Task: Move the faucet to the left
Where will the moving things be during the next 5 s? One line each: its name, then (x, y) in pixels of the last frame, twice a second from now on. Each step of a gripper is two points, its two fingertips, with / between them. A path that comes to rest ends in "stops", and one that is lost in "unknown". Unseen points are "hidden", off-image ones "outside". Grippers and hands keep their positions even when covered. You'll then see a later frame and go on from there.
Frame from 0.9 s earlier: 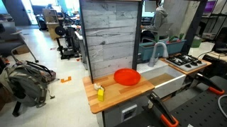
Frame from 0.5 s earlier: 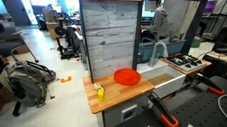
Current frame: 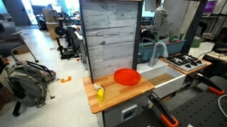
gripper: outside outside (180, 12)/(169, 13) (174, 29)/(165, 29) (172, 41)/(163, 42) (170, 48)/(161, 48) (166, 52)/(160, 52) (166, 52)/(163, 52) (166, 52)/(162, 52) (165, 52)/(161, 52) (163, 52)/(160, 52)

